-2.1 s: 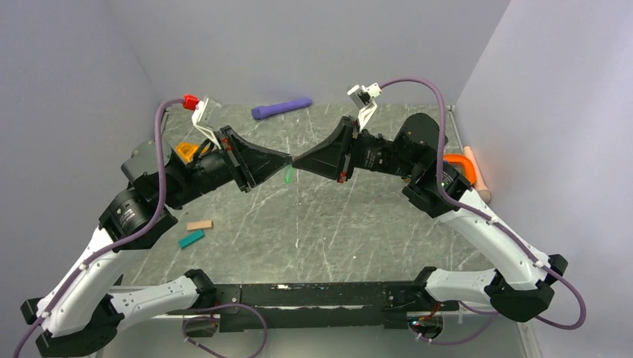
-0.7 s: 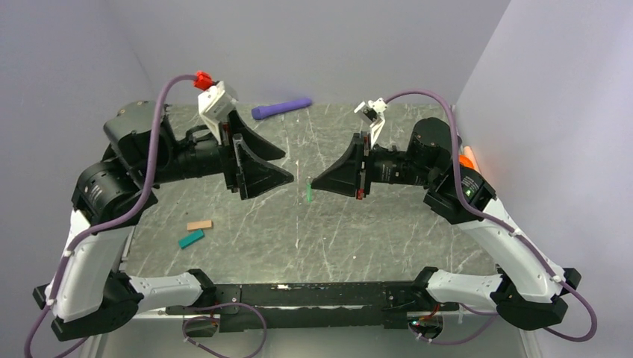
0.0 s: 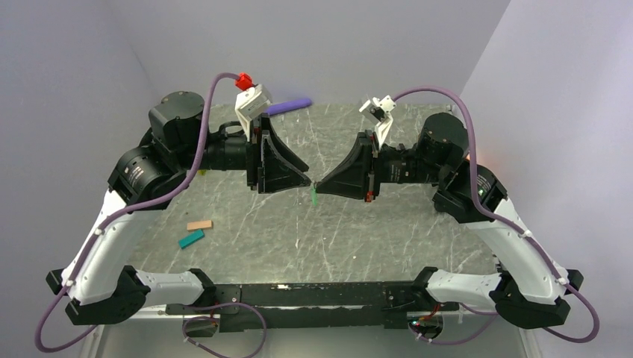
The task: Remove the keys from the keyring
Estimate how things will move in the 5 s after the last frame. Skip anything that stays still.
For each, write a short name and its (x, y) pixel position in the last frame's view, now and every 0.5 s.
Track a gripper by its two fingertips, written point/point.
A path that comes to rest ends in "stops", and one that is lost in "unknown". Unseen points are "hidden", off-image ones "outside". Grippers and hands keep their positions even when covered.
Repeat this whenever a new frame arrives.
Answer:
green key tag on keyring: (314, 195) (311, 193) (308, 192) (305, 190) (302, 184) (301, 181) (300, 179) (299, 175) (297, 174) (296, 182) (297, 183)
robot's left gripper: (307, 168)/(310, 181) (309, 173)/(311, 178) (309, 178)/(310, 179) (306, 174)/(306, 174) (303, 168)/(303, 168) (302, 166)/(302, 166) (301, 164)/(301, 164) (297, 157)/(297, 157) (298, 150)/(298, 150) (302, 169)/(302, 169) (304, 170)/(304, 170)
robot's right gripper: (316, 186)/(316, 186) (314, 185)/(314, 184) (312, 182)/(312, 182) (309, 179)/(309, 179) (305, 175)/(305, 169) (305, 173)/(305, 167) (304, 168)/(304, 167) (303, 164)/(303, 162) (308, 181)/(311, 160) (310, 179)/(313, 163) (307, 179)/(307, 177)

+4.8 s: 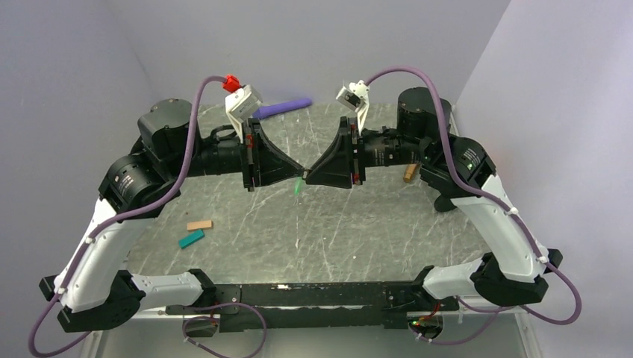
green key tag on keyring: (298, 185) (297, 180) (298, 172) (302, 165) (308, 162) (314, 161) (317, 161) (320, 160) (318, 152) (323, 145) (321, 134)
robot's left gripper: (303, 170)/(303, 170) (308, 165)/(308, 165) (308, 160)/(308, 160) (312, 157)/(312, 157) (311, 159)/(311, 159) (312, 161)/(312, 161) (313, 162)/(313, 162) (315, 164)/(315, 164) (317, 161)/(317, 161) (314, 146)/(314, 146) (313, 137)/(313, 137)
robot's right gripper: (306, 179)/(307, 173) (305, 180)/(305, 180) (308, 177)/(308, 177) (310, 169)/(311, 169) (318, 163)/(318, 163) (317, 163)/(317, 163) (316, 164)/(316, 164) (317, 165)/(317, 165) (317, 163)/(317, 162) (311, 150)/(311, 150) (310, 142)/(310, 141)

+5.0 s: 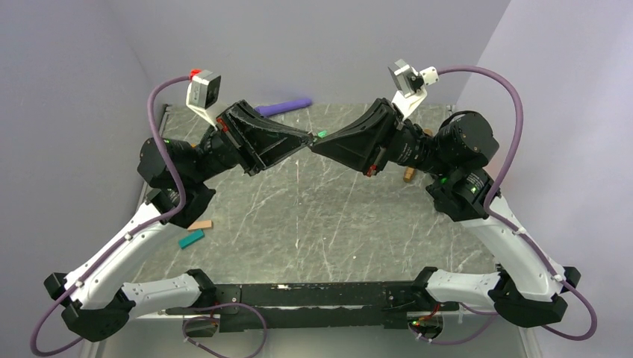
green key tag on keyring: (321, 135) (320, 128) (331, 132) (335, 150) (332, 168) (332, 176) (322, 154) (318, 127) (318, 117) hidden hidden
robot's left gripper: (313, 138)/(313, 138) (312, 126)/(312, 126) (329, 123)/(329, 123) (335, 160)/(335, 160) (329, 182)/(329, 182) (329, 192)/(329, 192) (322, 176)/(322, 176) (312, 135)/(312, 135) (312, 128)/(312, 128) (315, 150)/(315, 150) (312, 161)/(312, 161)
robot's right gripper: (310, 142)/(310, 142) (307, 131)/(307, 131) (320, 129)/(320, 129) (325, 162)/(325, 162) (320, 184)/(320, 183) (321, 193)/(321, 193) (313, 179)/(314, 179) (301, 141)/(301, 139) (301, 136)/(301, 133) (307, 151)/(314, 130) (321, 156)/(329, 141)

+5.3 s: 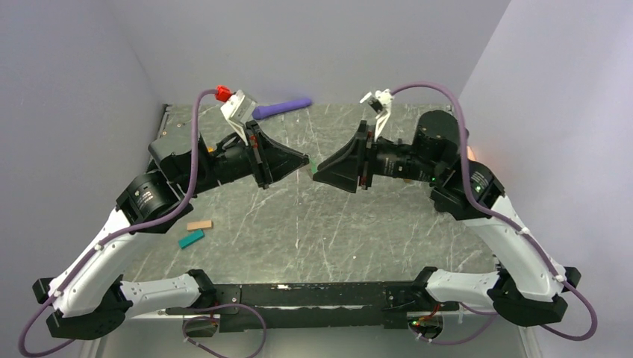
green key tag on keyring: (314, 168) (307, 162) (303, 159) (301, 158) hidden hidden hidden hidden (281, 203) (282, 210) (282, 210)
small metal key: (309, 170) (303, 165) (300, 164) (299, 163) (298, 165) hidden hidden (347, 184) (358, 186) (357, 191) (355, 194)
robot's left gripper: (308, 158)/(308, 158) (301, 152)/(301, 152) (299, 150)/(299, 150) (296, 150)/(296, 150) (296, 150)/(296, 150) (271, 143)/(271, 143) (273, 138)/(273, 138) (273, 186)/(273, 186) (263, 199)/(289, 193) (257, 173)/(285, 166) (234, 174)/(263, 168)
robot's right gripper: (314, 175)/(318, 166) (307, 180)/(311, 170) (296, 178)/(303, 165) (295, 171)/(298, 167) (297, 168)/(297, 167) (309, 178)/(309, 178) (324, 183)/(324, 183) (348, 190)/(349, 190) (358, 193)/(359, 193) stops

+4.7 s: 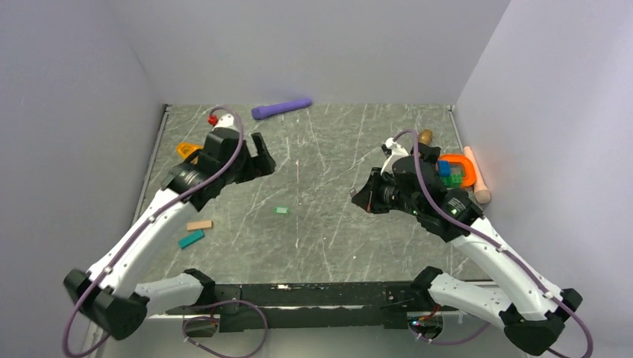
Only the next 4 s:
robot's left gripper: (244, 171)/(273, 164) (227, 176)/(256, 171) (216, 184)/(246, 179) (206, 187)/(237, 182) (207, 185)/(239, 181) (209, 182)/(241, 180) (201, 184)/(235, 182) (193, 200)/(225, 199) (193, 207)/(224, 206)
robot's right gripper: (354, 199)/(354, 199) (355, 200)/(355, 200) (348, 193)/(348, 193) (342, 189)/(342, 189) (333, 181)/(355, 190) (344, 171)/(366, 178) (367, 180)/(391, 186) (382, 176)/(402, 183) (401, 189)/(423, 199)

